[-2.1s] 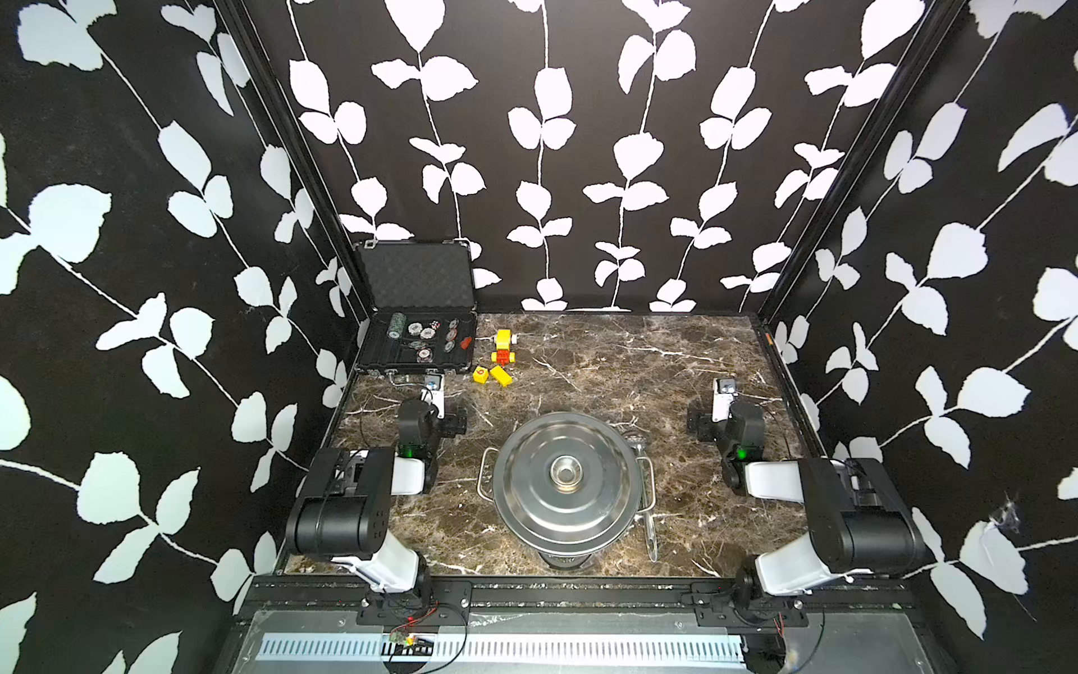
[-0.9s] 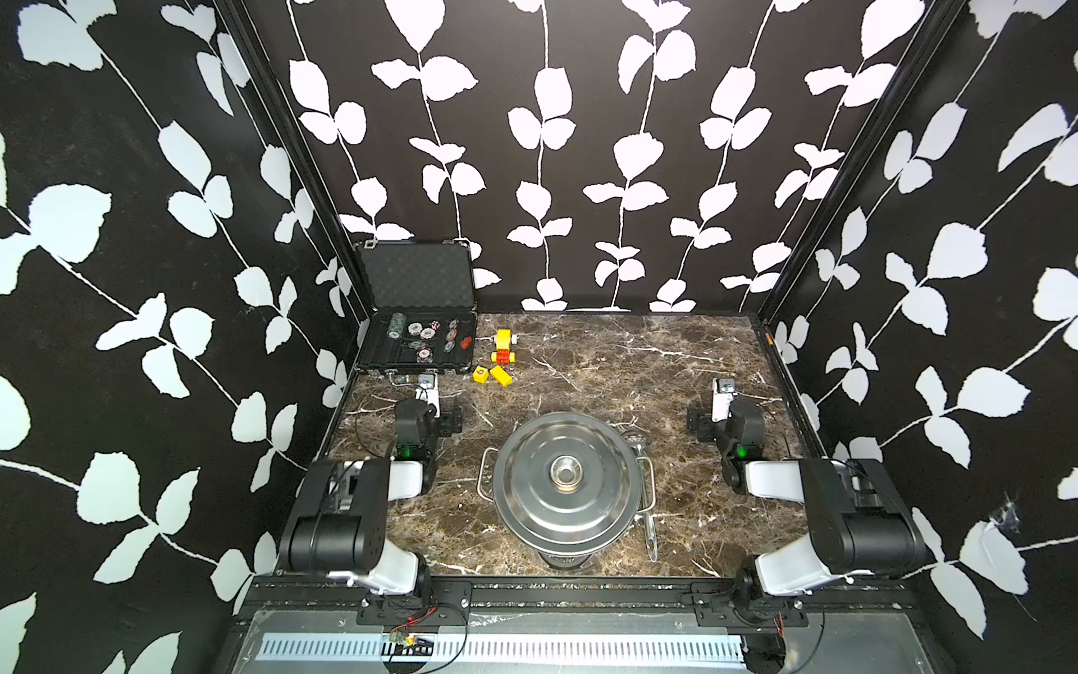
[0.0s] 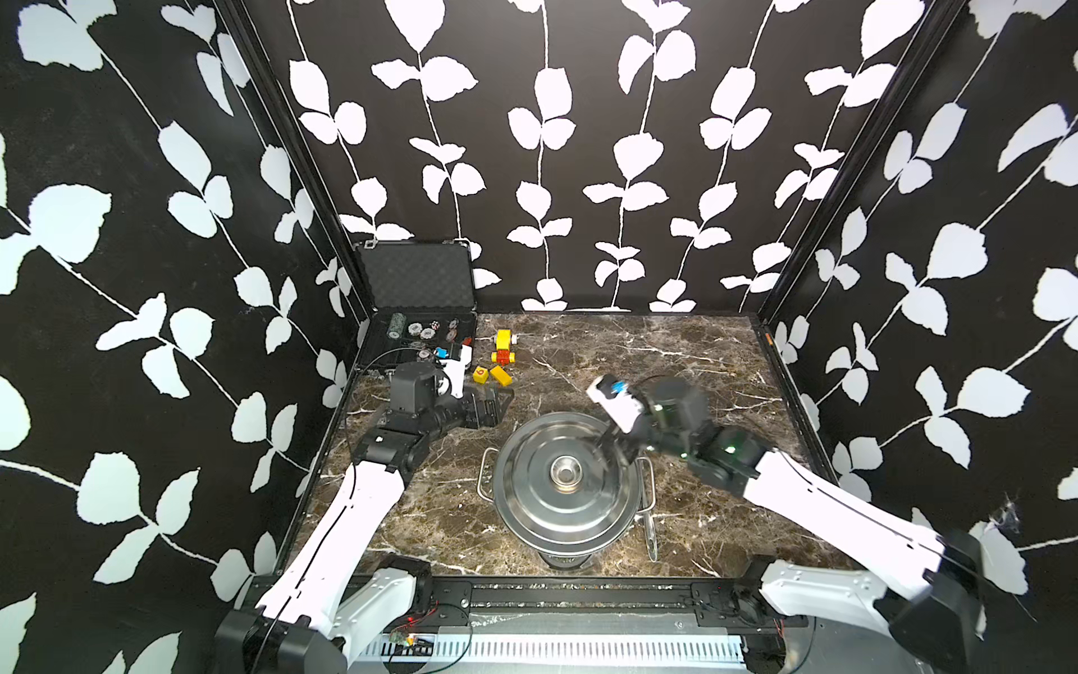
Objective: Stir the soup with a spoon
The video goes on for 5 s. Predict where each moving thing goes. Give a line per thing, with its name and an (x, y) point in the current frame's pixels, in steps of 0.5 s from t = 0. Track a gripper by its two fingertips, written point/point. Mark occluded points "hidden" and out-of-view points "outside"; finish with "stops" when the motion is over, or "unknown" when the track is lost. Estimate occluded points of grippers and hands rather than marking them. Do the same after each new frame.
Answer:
steel pot lid: (566, 480) (547, 482) (547, 482) (547, 482) (547, 482) (558, 477) (612, 452) (665, 428) (703, 420) (717, 439) (717, 447)
left gripper: (500, 389)/(514, 394) (477, 391)/(488, 393) (471, 393)/(483, 394) (467, 394)/(478, 396) stops
right gripper: (595, 447)/(613, 468) (554, 470)/(569, 497) (550, 478)/(569, 502) (548, 483)/(569, 505) (548, 479)/(568, 501) (556, 470)/(573, 484) (608, 443)/(623, 450) (660, 417)/(674, 416) (694, 410)/(708, 404) (704, 433)/(717, 423) (702, 440)/(717, 429)

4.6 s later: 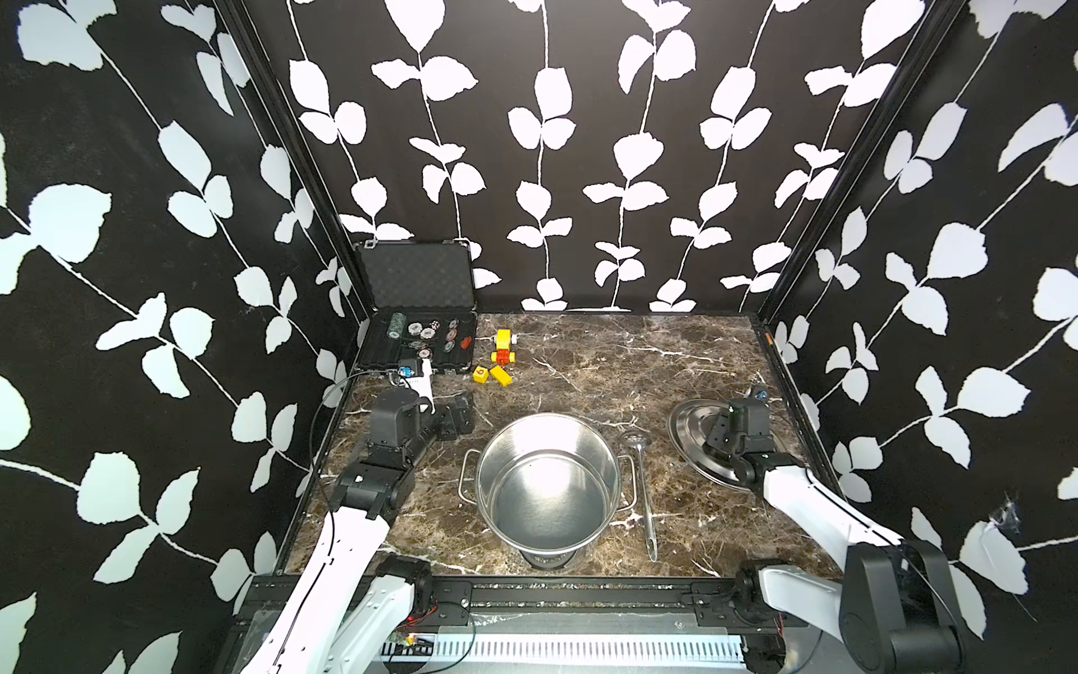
steel ladle: (645, 492) (645, 492) (645, 492) (645, 492) (645, 492) (648, 481) (655, 452) (645, 432) (630, 440) (621, 441) (575, 433)
left gripper: (461, 394)/(475, 396) (461, 394)/(475, 395) (461, 393)/(475, 394) (472, 391)/(486, 394) (486, 390)/(499, 393) (506, 393)/(525, 401) (540, 404)/(569, 422) (605, 431)/(635, 450) (644, 459)/(666, 477) (654, 472)/(664, 480) (571, 435)/(576, 439)
right gripper: (706, 438)/(719, 426) (701, 440)/(716, 429) (697, 443)/(713, 432) (676, 457)/(690, 453) (652, 474)/(663, 479) (642, 468)/(649, 476) (642, 433)/(647, 439) (627, 416)/(632, 421) (616, 424)/(620, 429) (612, 420)/(620, 431) (635, 424)/(648, 446)

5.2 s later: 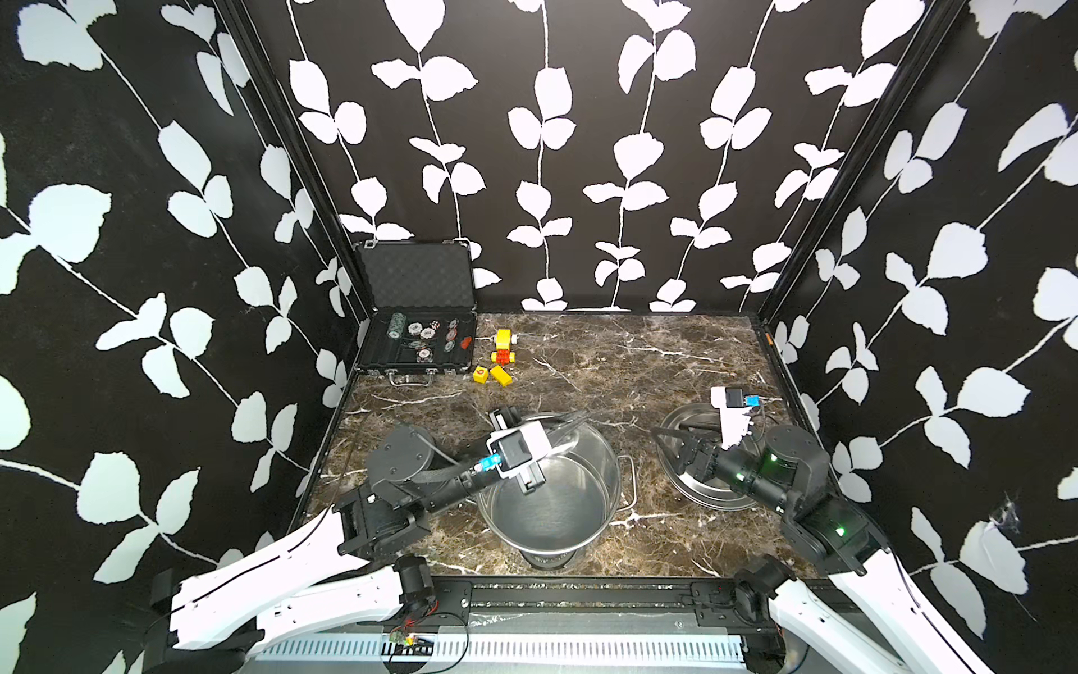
steel ladle: (549, 430) (536, 445) (522, 459) (534, 462) (570, 452) (546, 461) (522, 471) (509, 480) (538, 489) (566, 498) (570, 500)
left gripper: (512, 411)/(517, 416) (519, 420)/(524, 425) (525, 429)/(531, 434) (550, 427)/(556, 432) (588, 415)/(593, 420) (565, 426)/(571, 431) (542, 438)/(549, 443) (531, 448)/(538, 453) (567, 454)/(572, 459) (603, 460)/(607, 465) (608, 461)/(611, 466)

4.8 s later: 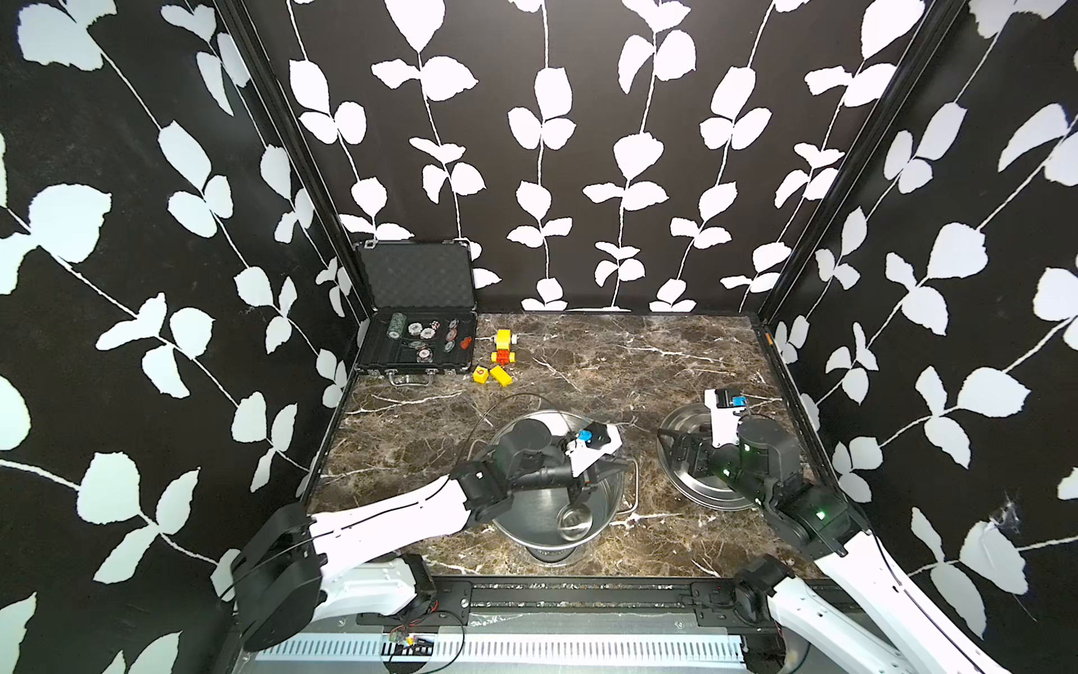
steel ladle: (583, 504) (551, 494) (520, 484) (538, 467) (582, 464) (586, 494) (554, 512) (524, 498) (543, 476) (590, 455) (567, 477)
left gripper: (625, 463)/(628, 468) (581, 458)/(586, 463) (538, 452)/(544, 457) (553, 435)/(559, 440) (604, 427)/(608, 432) (620, 455)/(624, 460) (591, 471)/(594, 477) (549, 463)/(554, 468) (561, 441)/(566, 446) (606, 411)/(611, 416) (588, 431)/(593, 436)

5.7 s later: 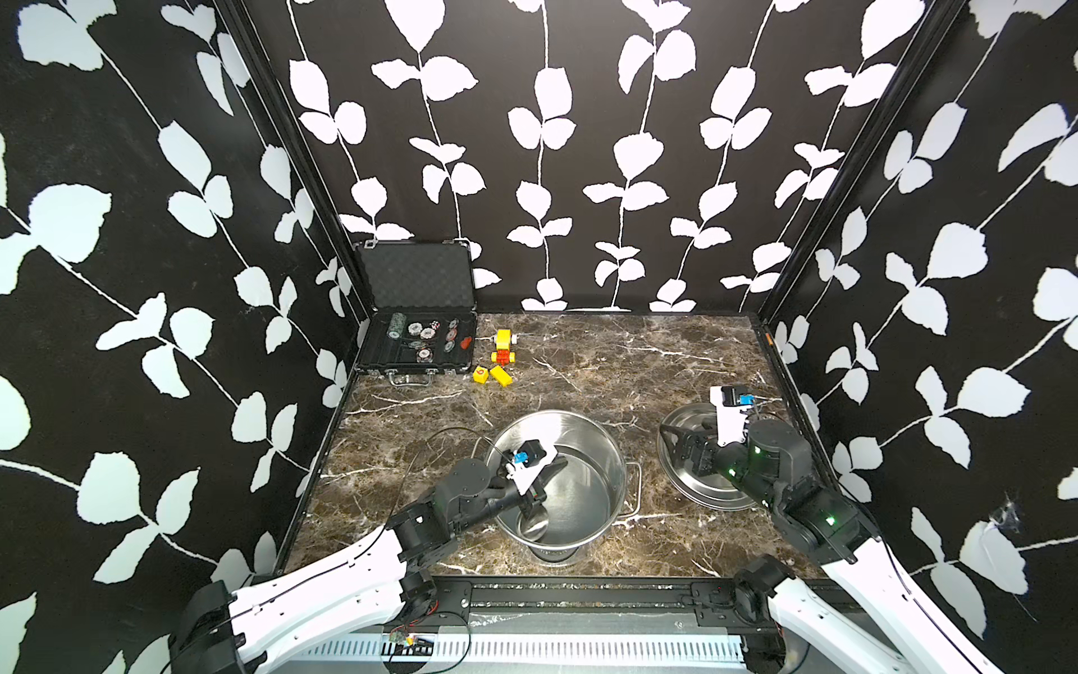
steel ladle: (536, 507) (526, 480) (586, 450) (600, 492) (561, 519) (529, 497) (542, 470) (590, 461) (591, 501) (549, 514) (524, 482)
left gripper: (563, 458)/(568, 463) (539, 450)/(544, 455) (611, 404)/(617, 409) (635, 458)/(638, 463) (601, 485)/(605, 490) (544, 440)/(549, 445) (560, 417)/(566, 422) (614, 416)/(618, 421) (627, 462)/(631, 467) (579, 472)/(583, 477) (531, 423)/(536, 428)

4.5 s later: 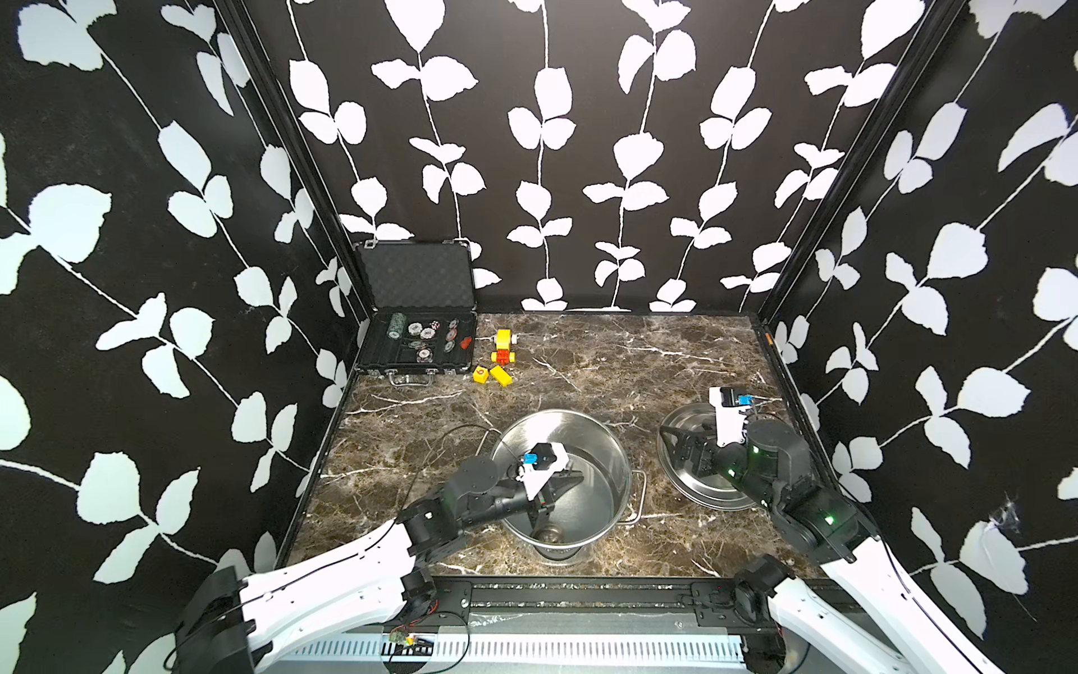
steel ladle: (549, 514) (524, 482) (579, 454) (598, 487) (565, 512) (569, 504) (586, 490) (603, 475) (578, 516) (544, 507) (565, 471)
left gripper: (579, 472)/(583, 477) (531, 423)/(536, 428) (595, 402)/(600, 407) (634, 449)/(637, 454) (600, 475)/(603, 480) (604, 467)/(608, 472) (623, 451)/(626, 457) (642, 436)/(645, 441) (622, 484)/(625, 489) (576, 458)/(581, 463) (595, 426)/(600, 431)

